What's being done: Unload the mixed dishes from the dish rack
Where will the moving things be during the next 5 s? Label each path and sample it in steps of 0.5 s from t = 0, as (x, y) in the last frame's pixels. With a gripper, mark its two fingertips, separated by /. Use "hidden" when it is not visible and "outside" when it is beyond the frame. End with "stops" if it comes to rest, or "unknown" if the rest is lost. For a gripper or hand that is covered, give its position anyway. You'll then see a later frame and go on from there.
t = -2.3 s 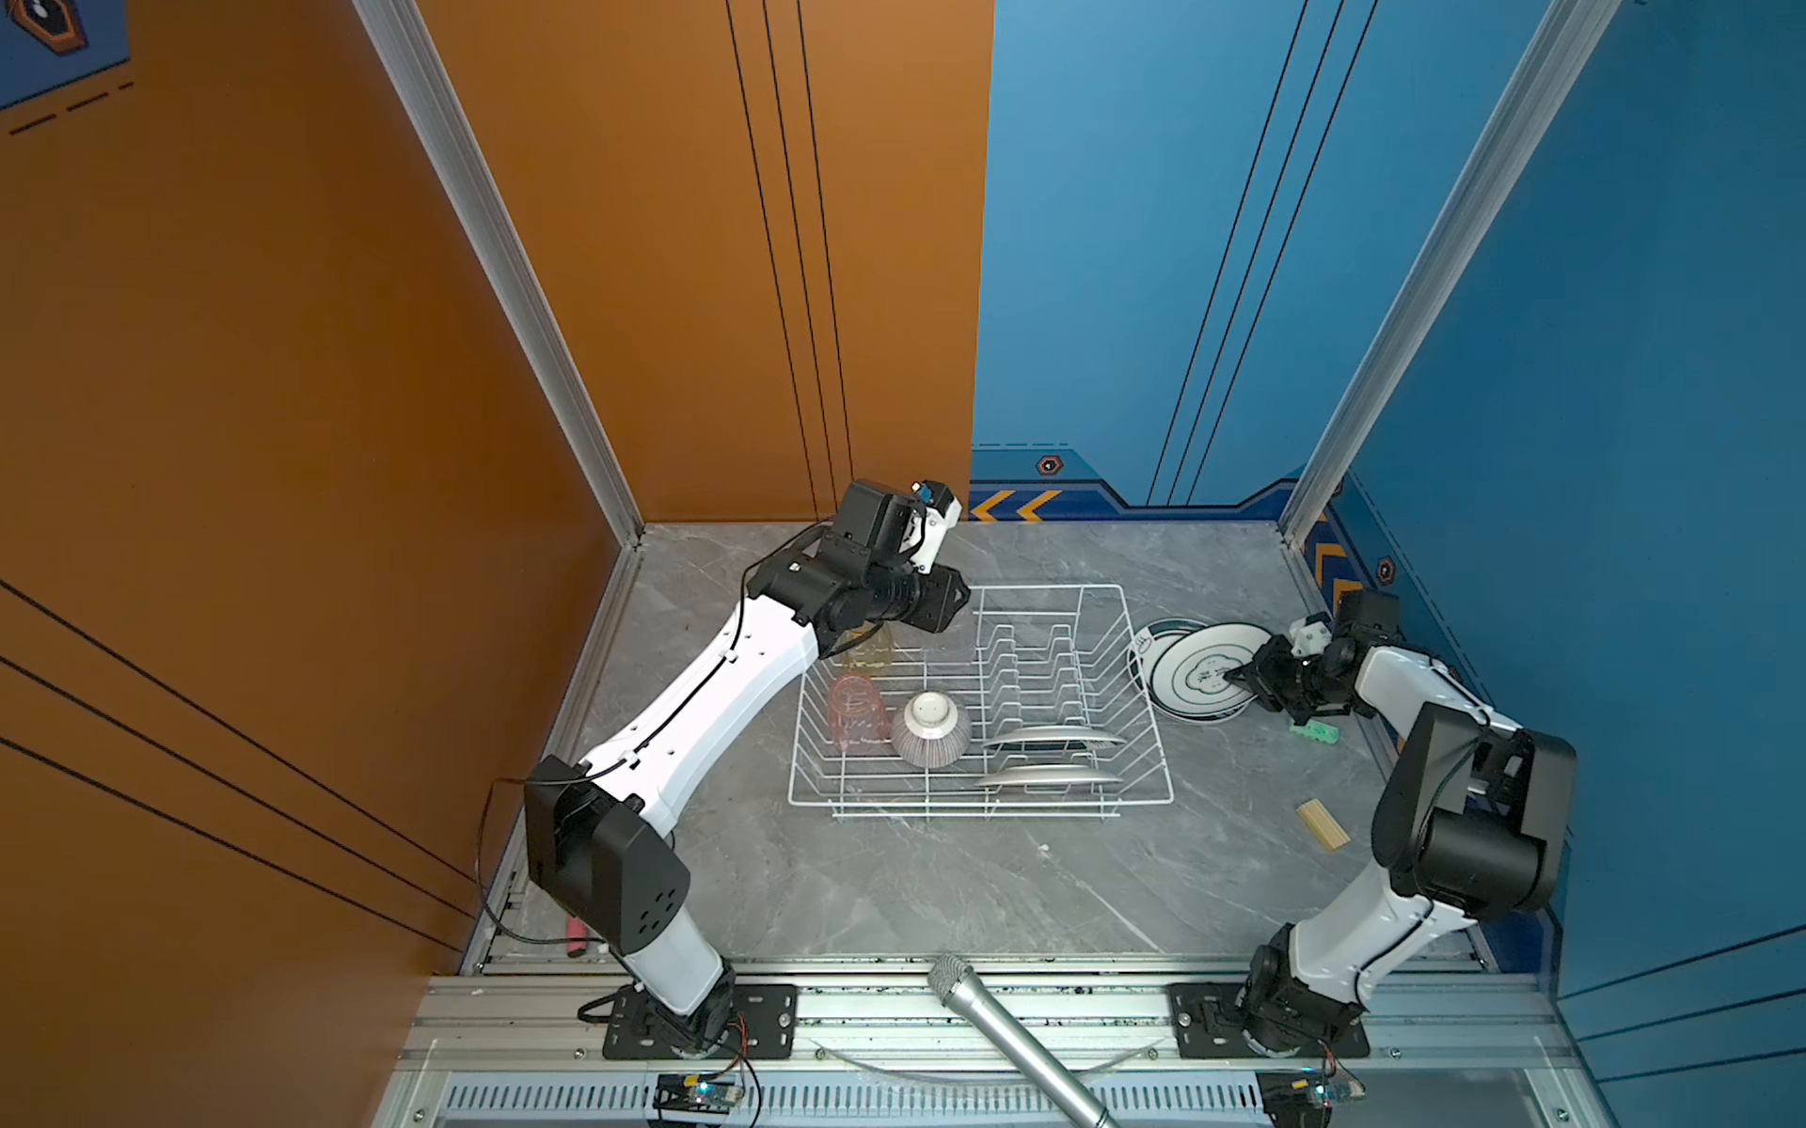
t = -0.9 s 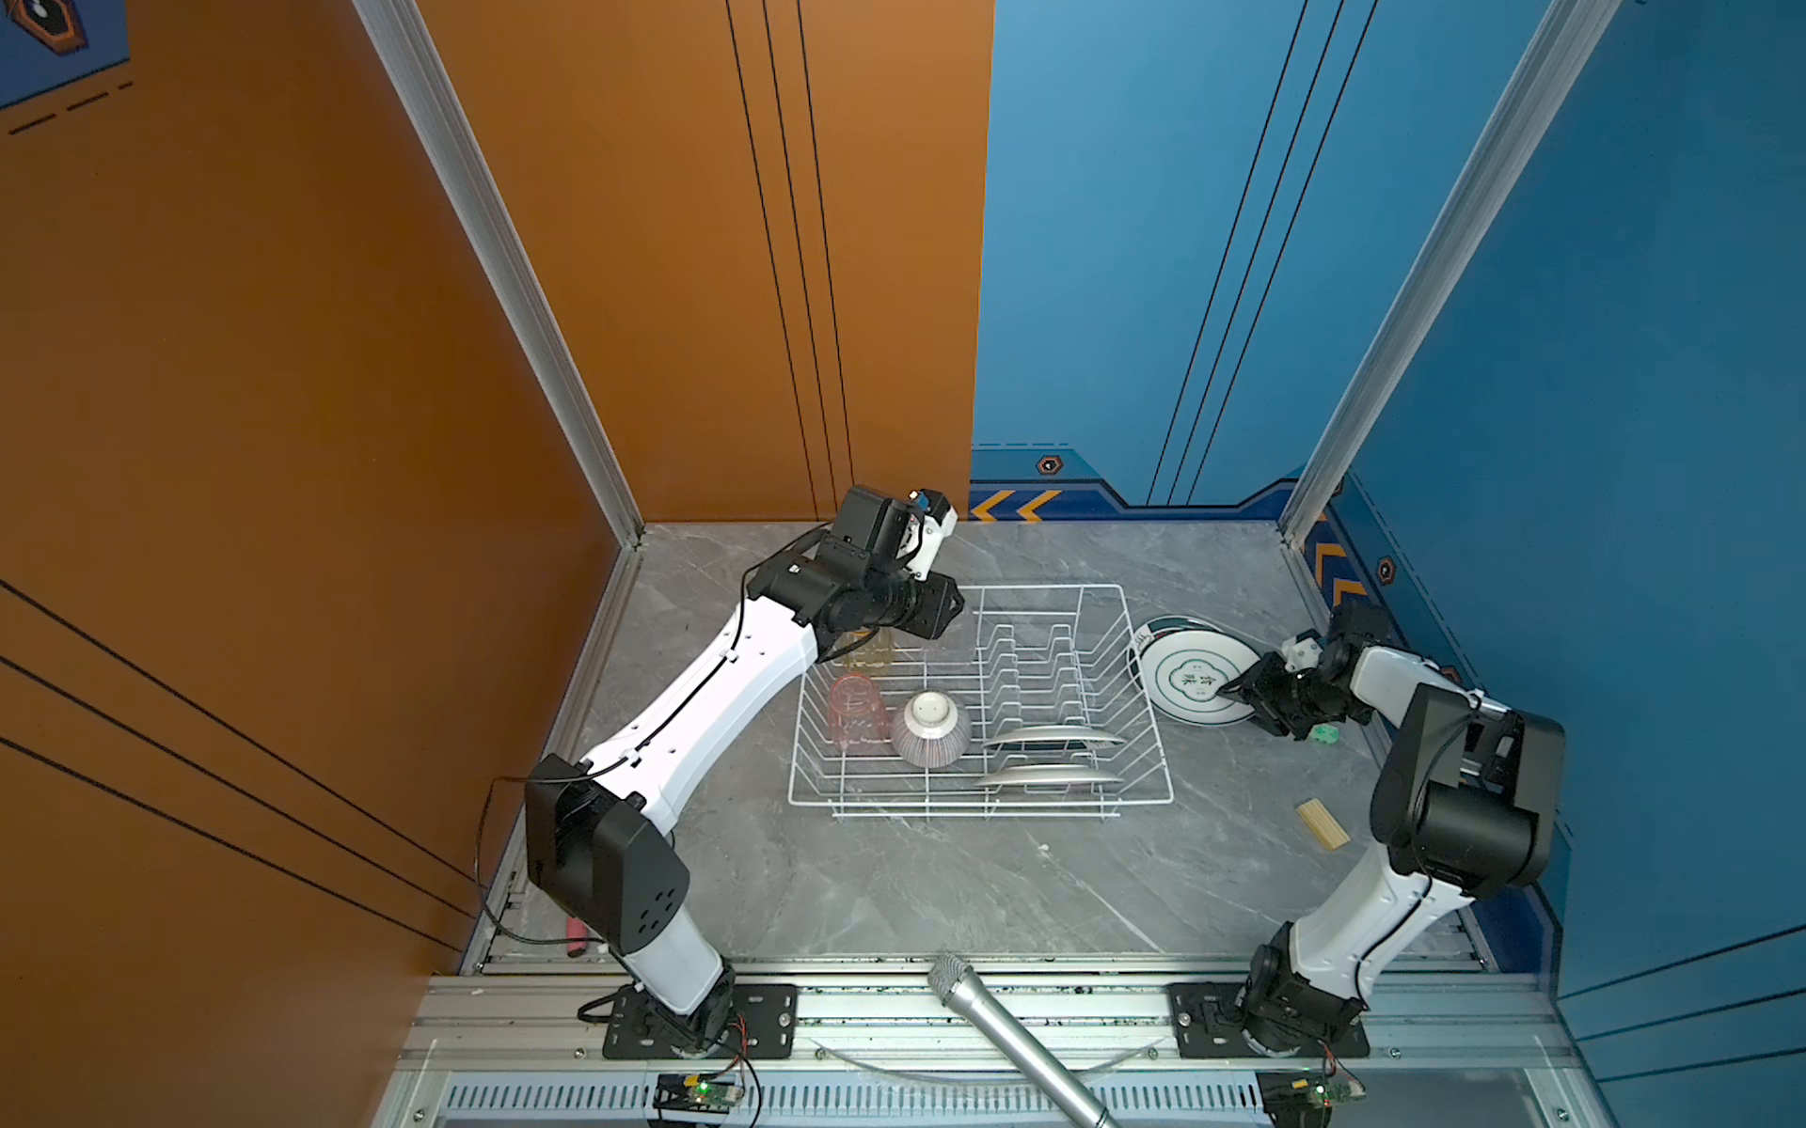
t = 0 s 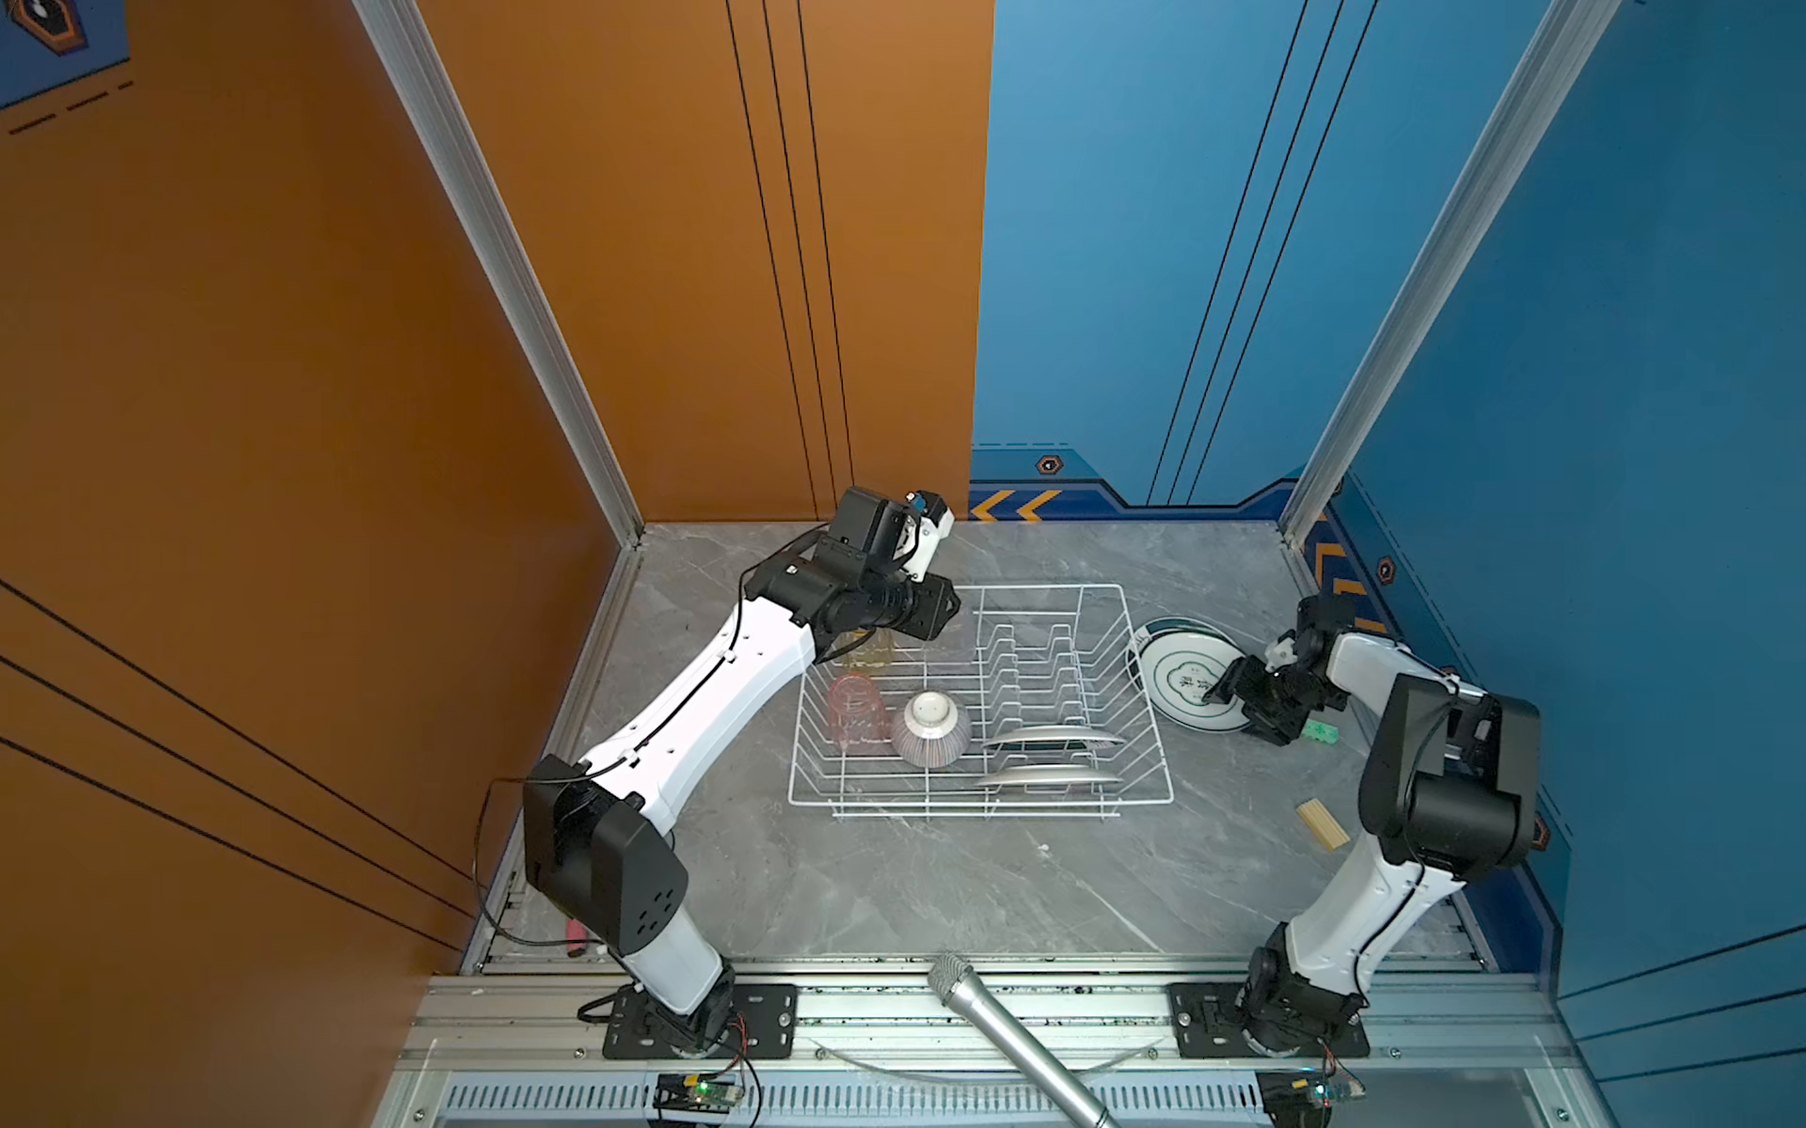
white plate with teal and red rim: (1053, 742) (1053, 742) (1053, 742) (1053, 742) (1053, 742) (1053, 742) (1053, 742) (1053, 736) (1053, 730) (1052, 724) (1048, 695)
robot's left gripper: (932, 598)/(957, 606) (922, 603)/(946, 611) (918, 603)/(943, 611) (978, 638)/(1003, 660) (1040, 697)/(1055, 733) (1056, 717)/(1066, 752) (1055, 718)/(1063, 744) (1050, 703)/(1054, 716) (1047, 702)/(1048, 707) (1045, 700)/(1046, 704) (1040, 674)/(1042, 679)
robot's right gripper: (1208, 700)/(1243, 728) (1190, 698)/(1233, 728) (1193, 690)/(1238, 721) (1229, 657)/(1274, 690) (1191, 633)/(1237, 659) (1192, 633)/(1238, 660) (1202, 629)/(1248, 657) (1206, 631)/(1251, 659) (1207, 637)/(1251, 666) (1206, 635)/(1249, 665) (1202, 626)/(1243, 653)

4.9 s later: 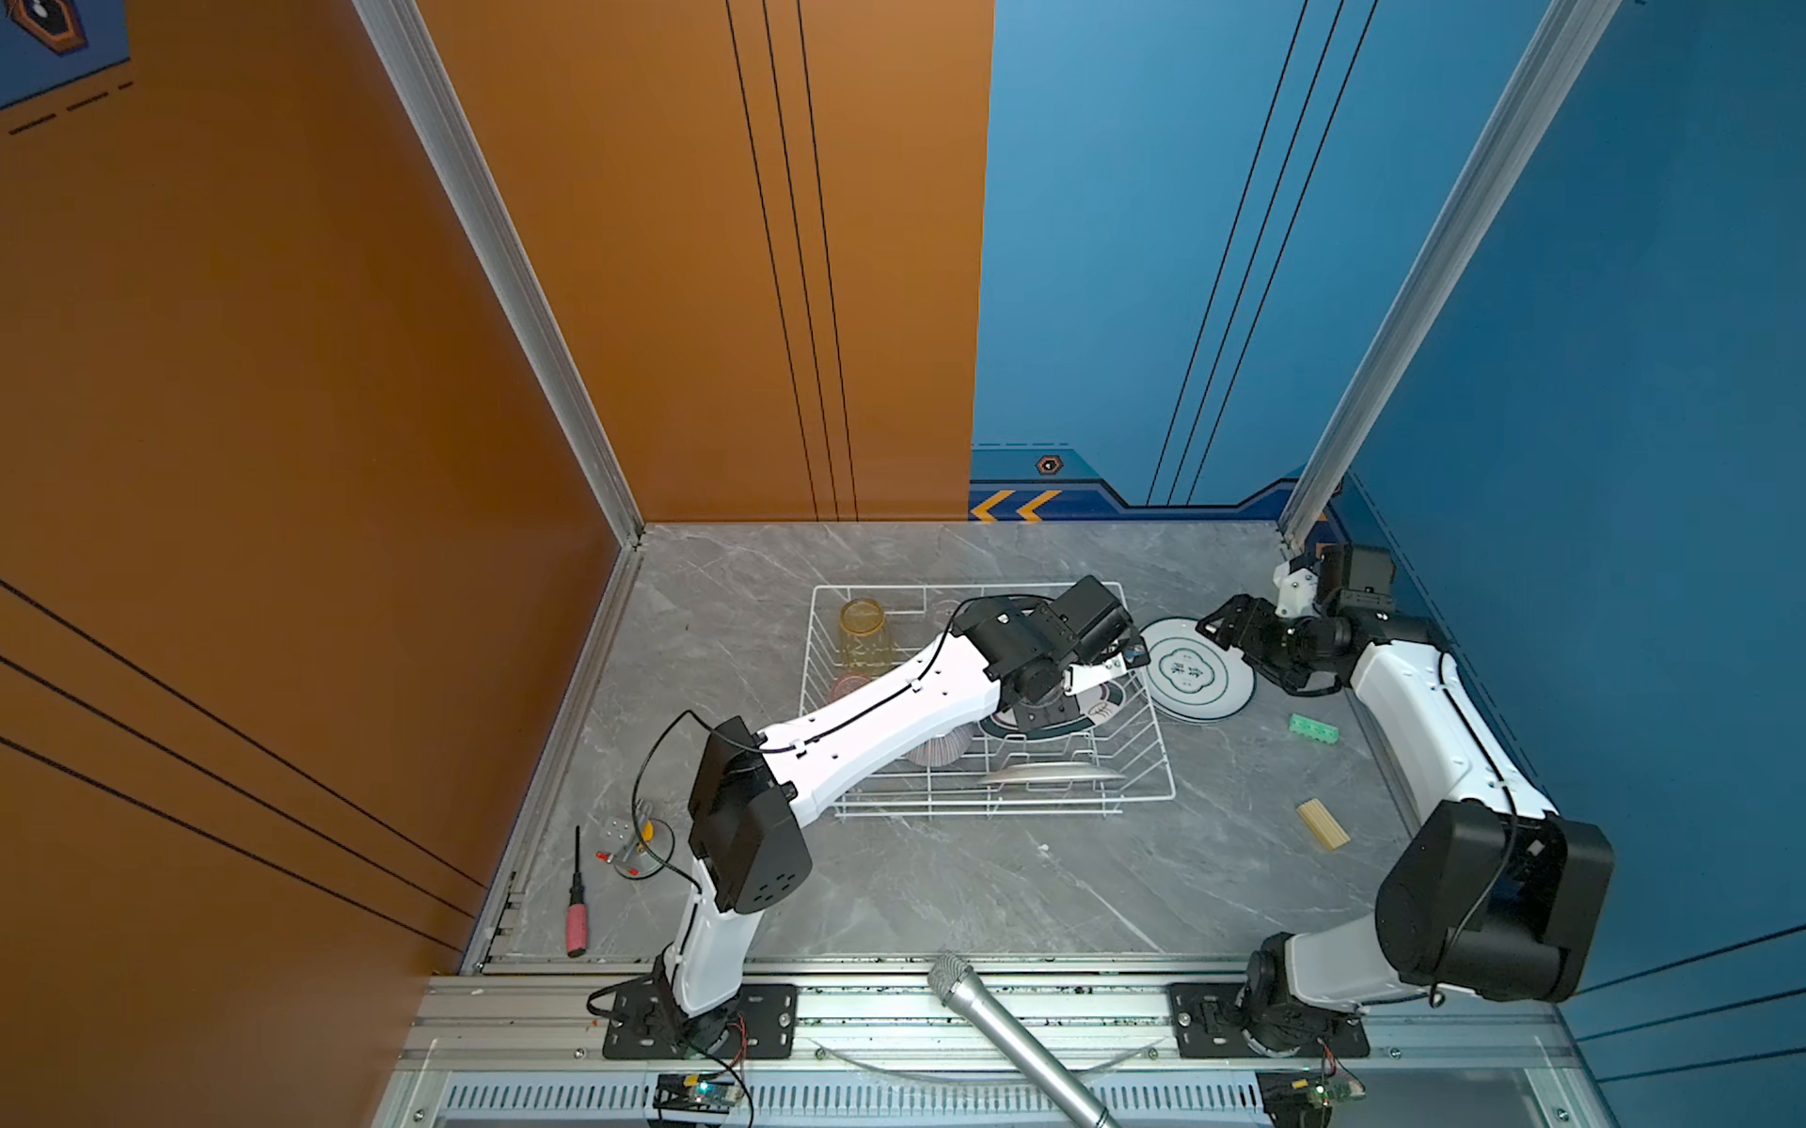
white plate with teal and red rim: (1050, 708) (1040, 643) (1030, 578) (1072, 552) (1101, 539) (1112, 539) (1151, 533) (1222, 597) (1235, 649) (1221, 664) (1216, 669)
robot's left gripper: (1039, 678)/(1041, 683) (1024, 643)/(1026, 647) (985, 567)/(989, 569) (1016, 556)/(1020, 557) (1049, 547)/(1051, 547) (1061, 548)/(1063, 547) (1042, 563)/(1057, 564) (957, 573)/(979, 579) (941, 587)/(965, 594) stops
robot's right gripper: (1203, 628)/(1244, 656) (1199, 616)/(1237, 642) (1180, 594)/(1202, 612) (1136, 581)/(1144, 589) (1128, 571)/(1131, 575) (1131, 565)/(1131, 566) (1167, 561)/(1167, 562) (1266, 618)/(1267, 621) (1247, 675)/(1249, 679) (1235, 686)/(1237, 689) (1231, 690)/(1233, 693)

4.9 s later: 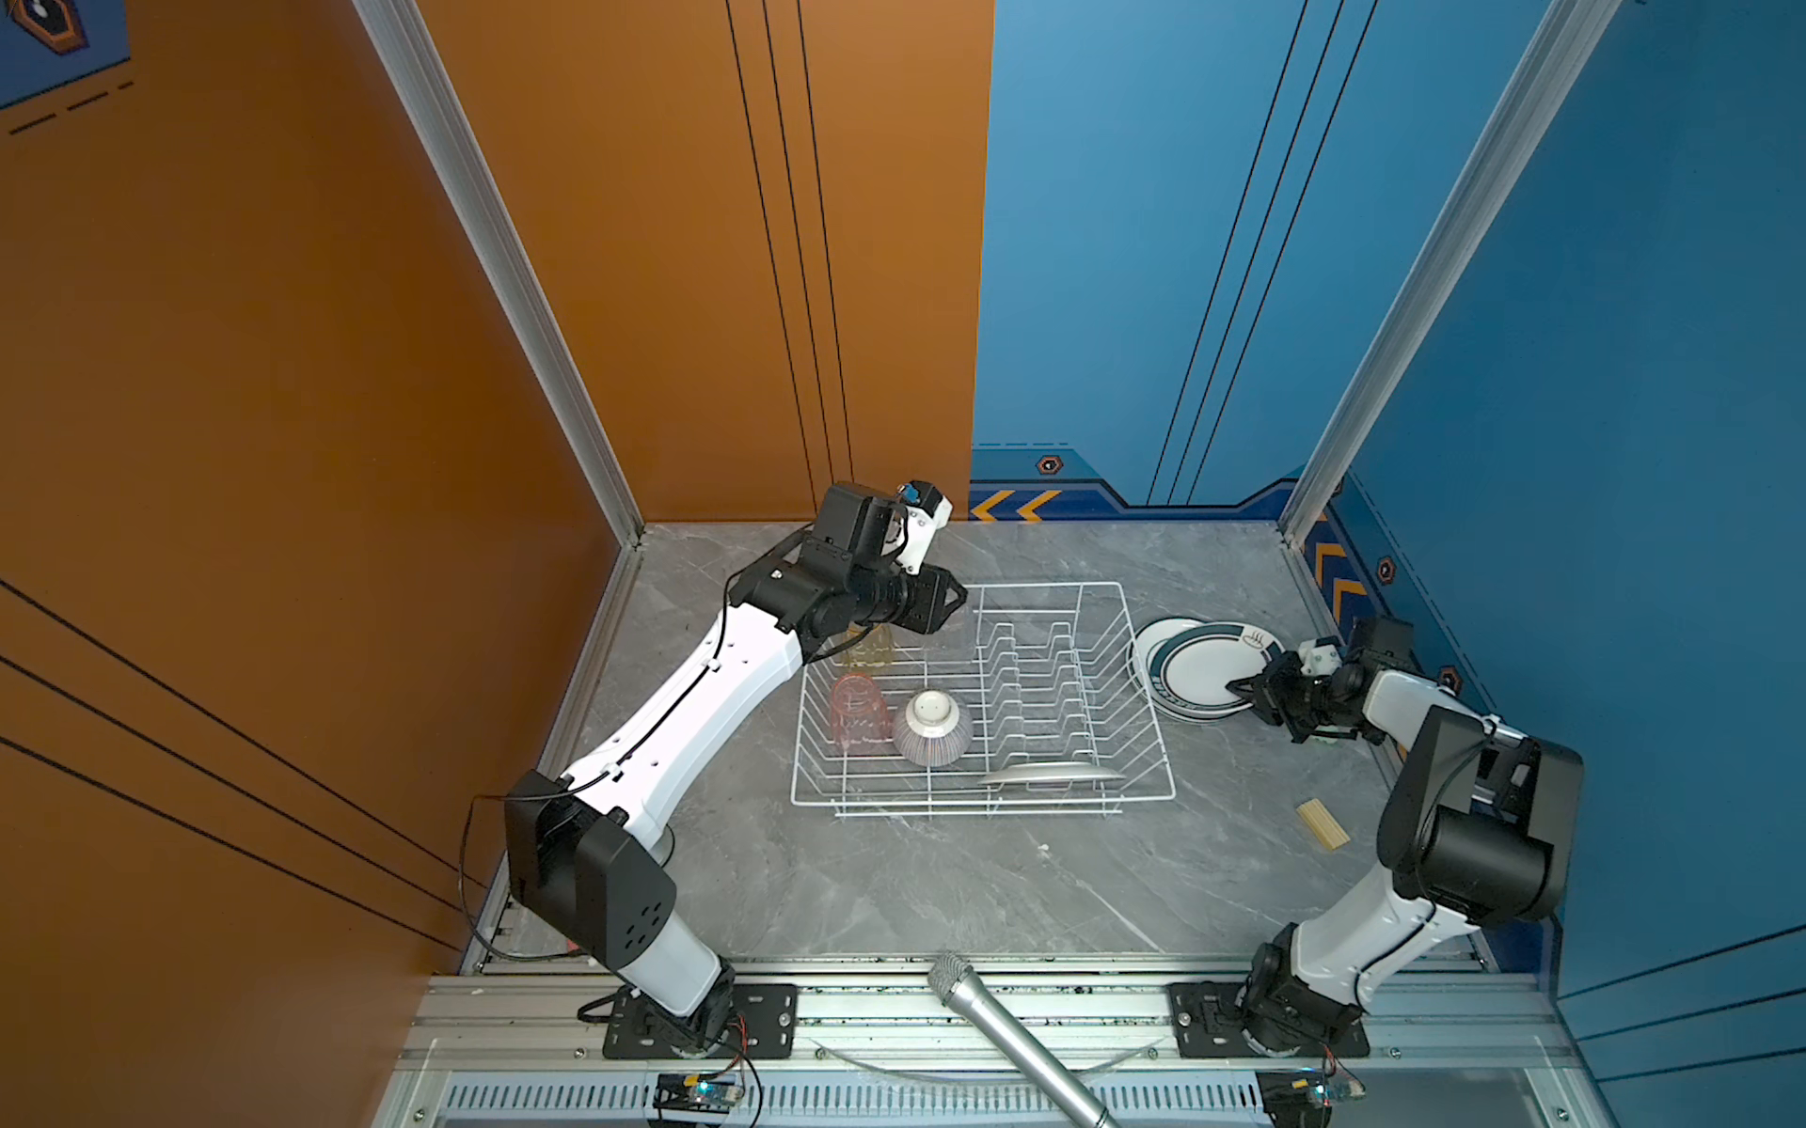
robot's left gripper: (942, 590)/(965, 598) (942, 591)/(965, 598) (940, 590)/(964, 597) (937, 591)/(960, 598) (933, 596)/(956, 603) (931, 597)/(954, 604) (928, 598)/(951, 605) (926, 603)/(950, 611) (950, 621)/(976, 636) (998, 664)/(1019, 693) (1012, 697)/(1031, 737)
robot's right gripper: (1232, 689)/(1234, 693) (1231, 691)/(1235, 699) (1233, 701)/(1244, 717) (1233, 712)/(1247, 727) (1219, 702)/(1247, 729) (1214, 693)/(1253, 721) (1204, 689)/(1246, 715) (1201, 688)/(1243, 714) (1204, 679)/(1246, 707) (1225, 632)/(1270, 661) (1210, 628)/(1256, 655)

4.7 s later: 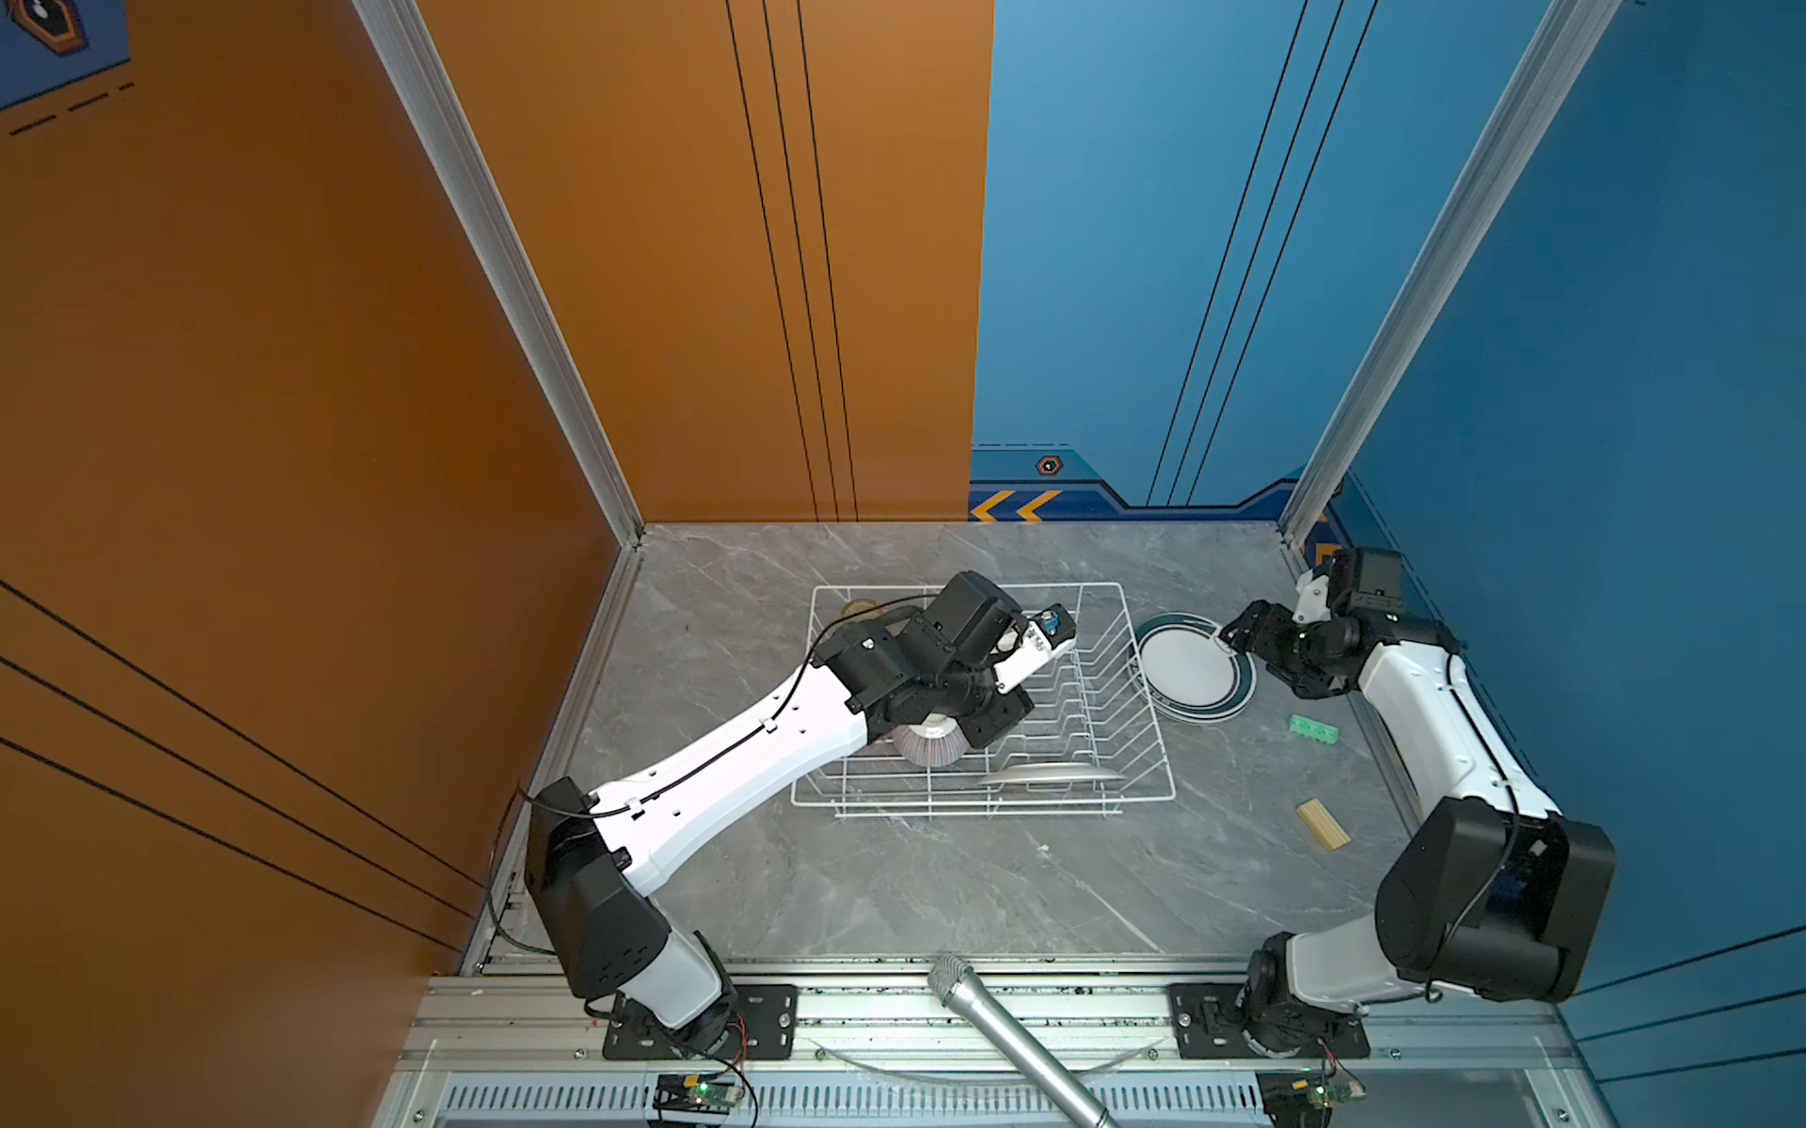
robot's left gripper: (1006, 679)/(1026, 711) (1017, 702)/(1035, 743) (1037, 712)/(1049, 758) (1045, 719)/(1050, 766) (1066, 735)/(1067, 783) (1077, 736)/(1077, 782) (1076, 740)/(1076, 784) (1063, 745)/(1064, 778) (1057, 746)/(1057, 768) (1054, 745)/(1055, 753) (1052, 735)/(1053, 740)

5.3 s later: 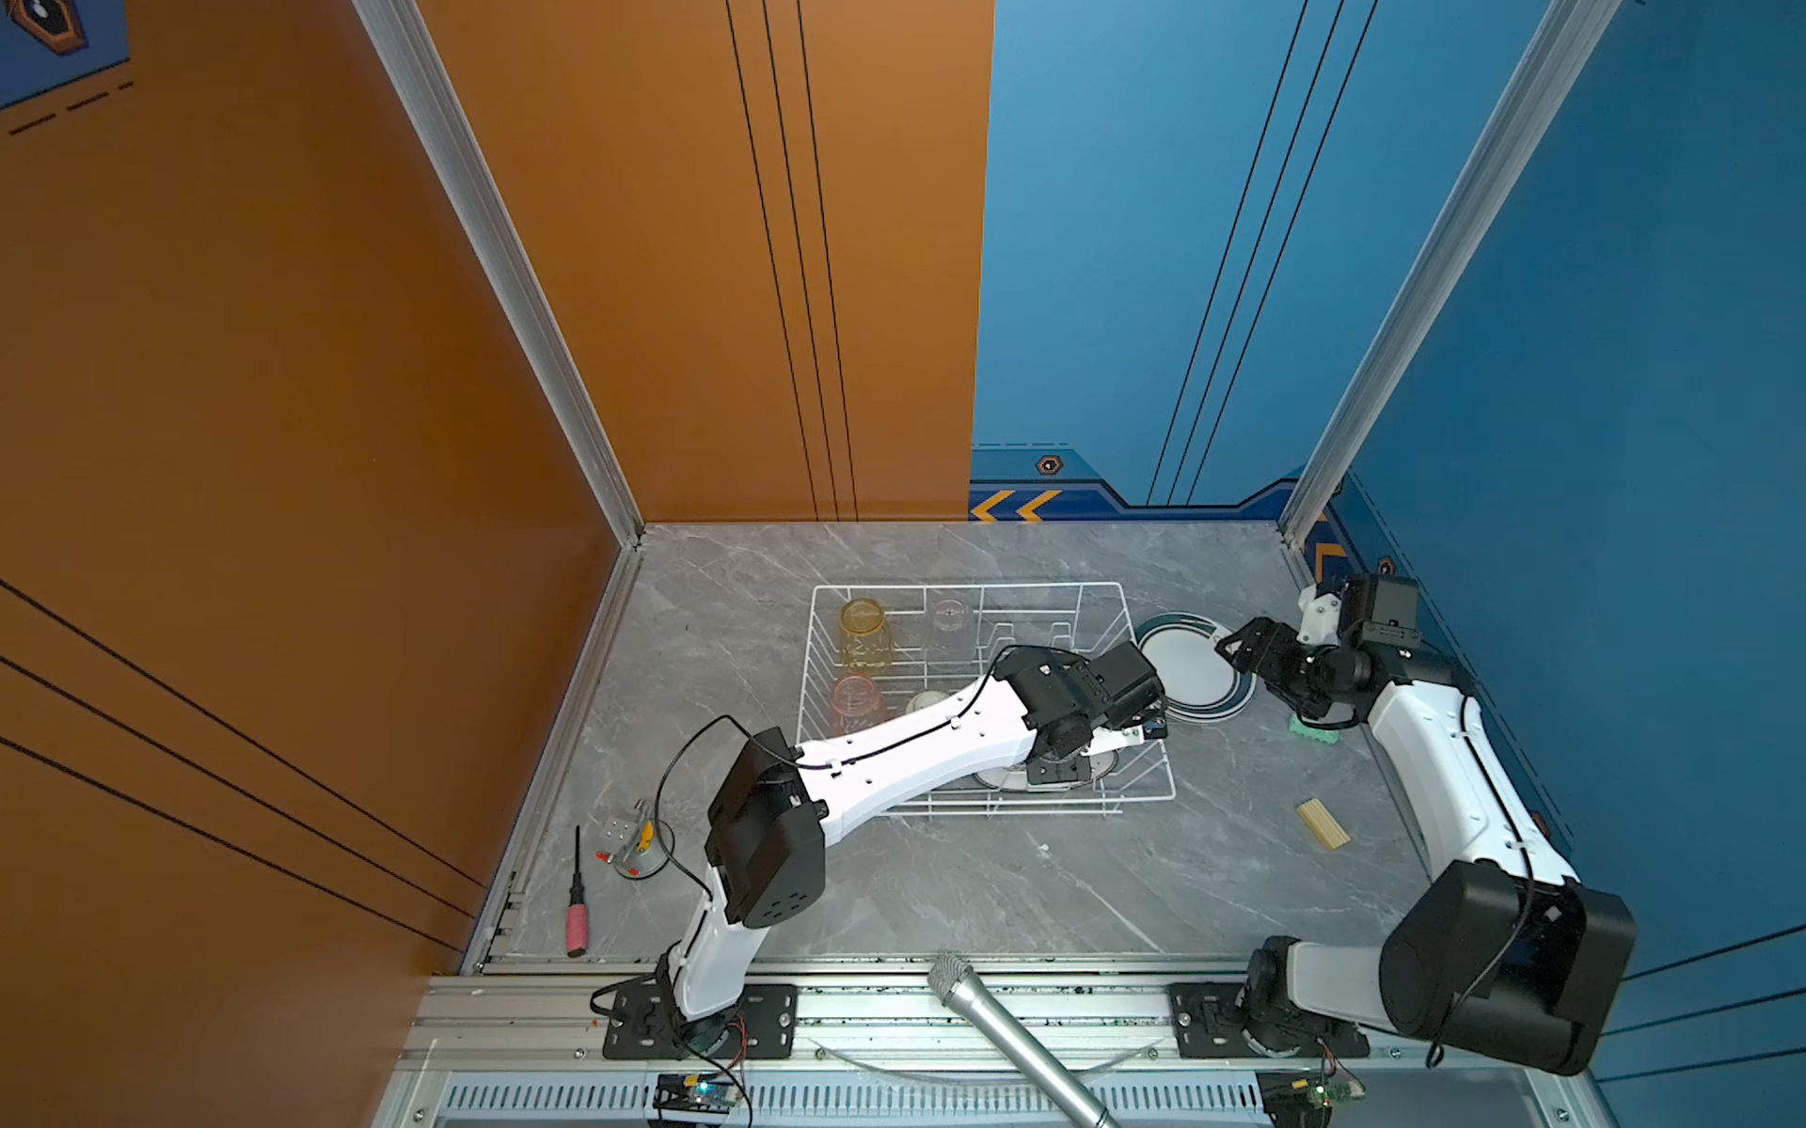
white plate with orange sunburst: (1050, 767) (1049, 727) (1030, 683) (1027, 646) (1031, 604) (1057, 570) (1087, 566) (1145, 588) (1203, 611) (1244, 638) (1228, 659)
robot's left gripper: (1049, 732)/(1049, 736) (1043, 691)/(1045, 696) (1015, 651)/(1017, 655) (997, 620)/(1001, 623) (986, 588)/(990, 589) (1007, 567)/(1010, 567) (1033, 566)/(1035, 566) (1034, 565)/(1042, 564) (973, 591)/(993, 594) (842, 602)/(869, 604) (841, 610)/(867, 612)
robot's right gripper: (1222, 648)/(1266, 679) (1222, 648)/(1266, 679) (1213, 639)/(1254, 668) (1176, 629)/(1204, 650) (1129, 624)/(1139, 632) (1105, 609)/(1113, 617) (1102, 585)/(1103, 591) (1105, 579)/(1105, 580) (1205, 588)/(1206, 590) (1263, 658)/(1264, 661) (1234, 678)/(1235, 681)

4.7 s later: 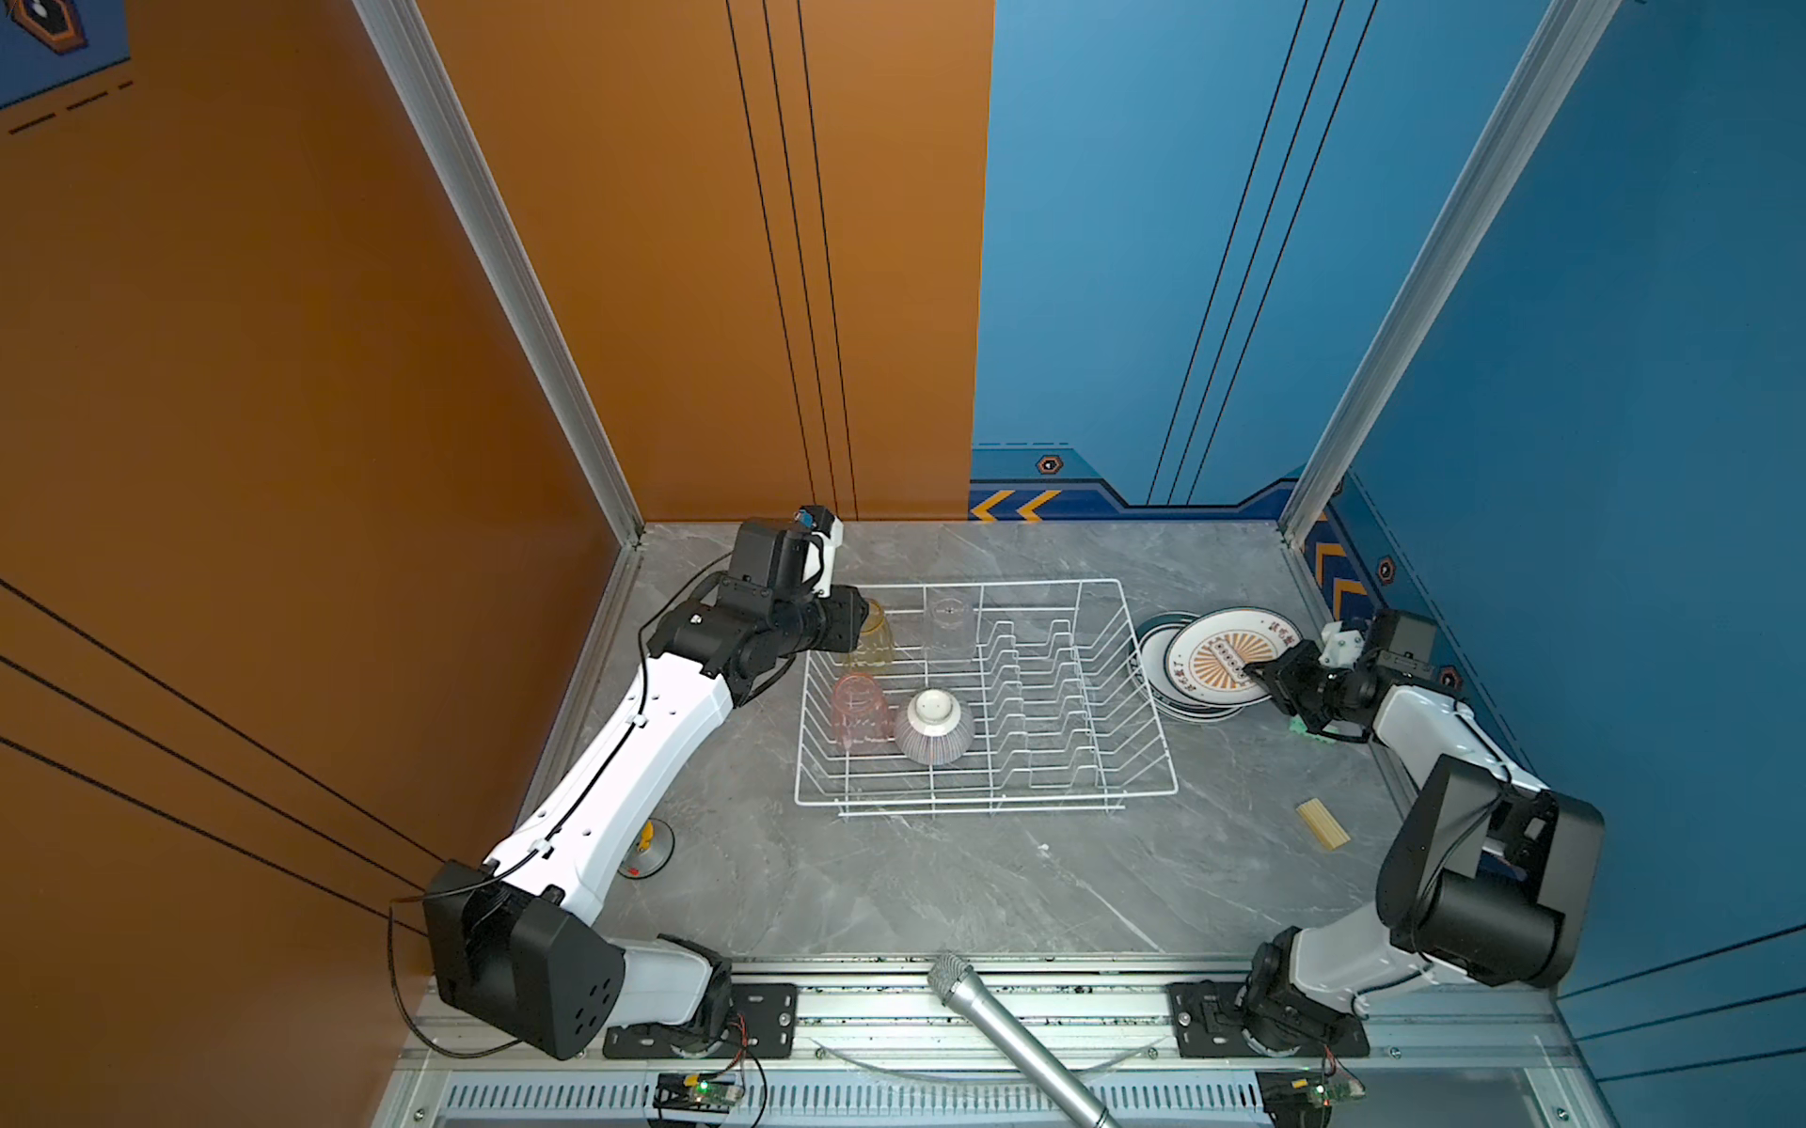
white plate with orange sunburst: (1233, 657) (1225, 660) (1216, 663) (1208, 668) (1202, 670) stops
robot's right gripper: (1250, 672)/(1252, 675) (1231, 677)/(1233, 680) (1227, 668)/(1233, 680) (1223, 678)/(1238, 700) (1222, 691)/(1243, 712) (1221, 695)/(1249, 718) (1225, 692)/(1262, 719) (1217, 678)/(1266, 704) (1203, 678)/(1256, 702) stops

